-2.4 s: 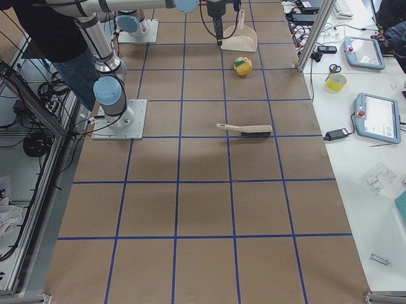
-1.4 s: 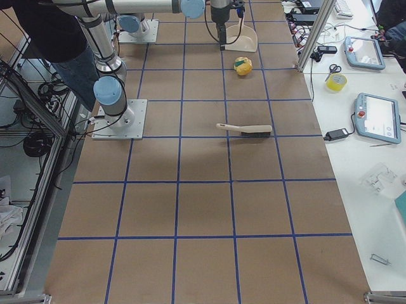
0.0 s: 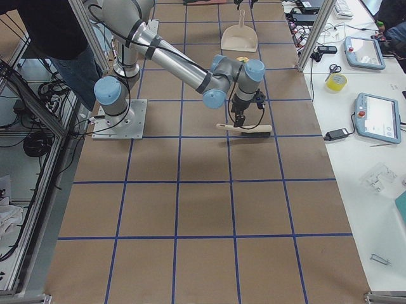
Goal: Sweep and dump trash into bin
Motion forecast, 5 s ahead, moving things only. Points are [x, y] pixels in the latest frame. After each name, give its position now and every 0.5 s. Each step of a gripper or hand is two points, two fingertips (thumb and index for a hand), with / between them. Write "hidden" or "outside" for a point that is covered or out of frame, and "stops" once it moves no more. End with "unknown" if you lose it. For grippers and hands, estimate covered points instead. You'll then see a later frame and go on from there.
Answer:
beige hand brush: [248, 130] [248, 130] [248, 130] [248, 130] [248, 130] [250, 116] [243, 90] [236, 72] [234, 69] [234, 66] [235, 62]
yellow-green sponge: hidden hidden [239, 64] [239, 64] [239, 64] hidden hidden [239, 64] [239, 63] [239, 59] [239, 55]
yellow potato-shaped lump: hidden hidden [244, 70] [244, 70] [244, 70] hidden hidden [244, 69] [245, 66] [245, 62] [244, 57]
golden bread piece: [245, 61] [245, 61] [245, 61] [245, 61] [245, 61] hidden hidden [245, 61] [245, 60] [245, 56] [246, 52]
robot's left gripper: [250, 11]/[238, 12] [250, 18]/[237, 17] [248, 20]/[235, 20] [246, 23]/[234, 22] [244, 23]/[233, 22] [244, 23]/[233, 22] [244, 23]/[233, 23] [242, 24]/[235, 23] stops
robot's right gripper: [233, 113]/[235, 127] [223, 123]/[224, 136] [224, 123]/[224, 136] [224, 124]/[225, 134] [224, 128]/[224, 132] [226, 116]/[227, 120] [222, 84]/[222, 87] [213, 67]/[213, 70] [213, 67]/[213, 69] [215, 66]/[214, 68] [215, 60]/[215, 63]

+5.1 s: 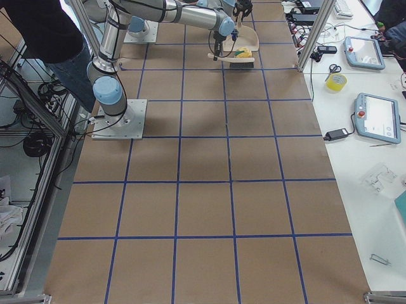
beige hand brush: [235, 61] [232, 52] [231, 45] [235, 48] [243, 61] [252, 75] [256, 95] [255, 121] [251, 127] [248, 128] [248, 129]
beige dustpan: [241, 35] [241, 35] [241, 35] [242, 33] [244, 28] [245, 23] [246, 20] hidden hidden hidden hidden
yellow-green sponge: [239, 54] [239, 45] [239, 39] hidden hidden hidden hidden hidden hidden hidden hidden
yellow potato-shaped lump: [244, 56] [242, 48] [240, 42] hidden hidden hidden hidden hidden hidden hidden hidden
golden bread piece: [246, 51] [250, 45] [251, 42] hidden hidden hidden hidden hidden hidden hidden hidden
robot's left gripper: [241, 24]/[236, 24] [241, 24]/[236, 24] [241, 24]/[236, 24] [241, 24]/[237, 24] [241, 23]/[237, 23] [242, 20]/[238, 20] [238, 7]/[234, 7] outside outside outside outside
robot's right gripper: [215, 59]/[215, 61] [214, 52]/[214, 54] [212, 45]/[212, 48] [212, 40]/[213, 42] [219, 48]/[219, 50] [230, 66]/[230, 68] [236, 92]/[236, 96] [231, 119]/[231, 123] [227, 126]/[227, 130] stops

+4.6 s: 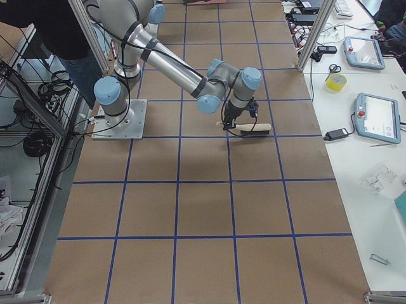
robot's right gripper: [224, 126]/[224, 130] [224, 127]/[225, 131] [225, 128]/[225, 132] [225, 128]/[225, 133] [225, 125]/[226, 135] [233, 110]/[235, 125] [227, 77]/[229, 91] [225, 60]/[228, 75] [226, 40]/[229, 53] [224, 38]/[226, 50] [224, 37]/[226, 49]

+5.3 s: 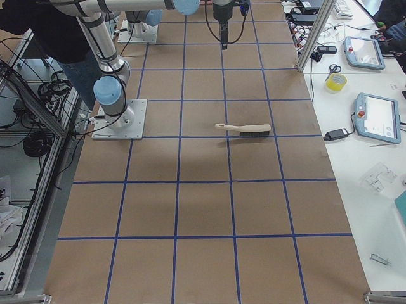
beige dustpan: hidden hidden hidden hidden hidden hidden hidden [240, 3] [241, 9] [243, 21] [245, 30]
human hand on the left: outside outside outside outside outside outside [6, 39]/[1, 42] [7, 49]/[1, 51] [7, 56]/[2, 58] stops
robot's left gripper: outside outside outside outside outside outside outside outside [245, 1]/[241, 1] [247, 16]/[243, 15] [247, 21]/[242, 21]

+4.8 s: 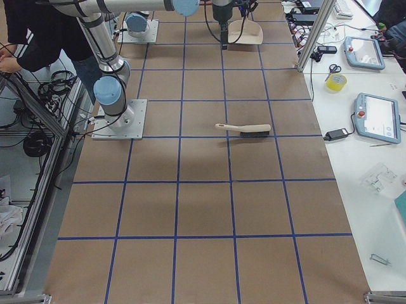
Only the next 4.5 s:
human hand on the left: [6, 57]/[1, 60] [6, 57]/[1, 60] [6, 57]/[1, 60] [6, 57]/[1, 60] [7, 56]/[1, 59] [7, 55]/[1, 58] [6, 54]/[1, 57] [10, 54]/[9, 57] [13, 54]/[17, 57] [22, 50]/[27, 54]
human hand on the right: [0, 63]/[0, 69] [0, 63]/[0, 70] [0, 64]/[0, 70] [0, 64]/[1, 71] [0, 63]/[1, 69] [1, 62]/[1, 68] [0, 62]/[1, 68] [20, 74]/[22, 79] [41, 87]/[45, 91] [37, 84]/[41, 89]
robot's left gripper: [247, 20]/[242, 19] [246, 23]/[242, 22] [246, 24]/[241, 24] [245, 25]/[241, 25] [248, 23]/[239, 22] [250, 15]/[239, 14] outside outside outside outside

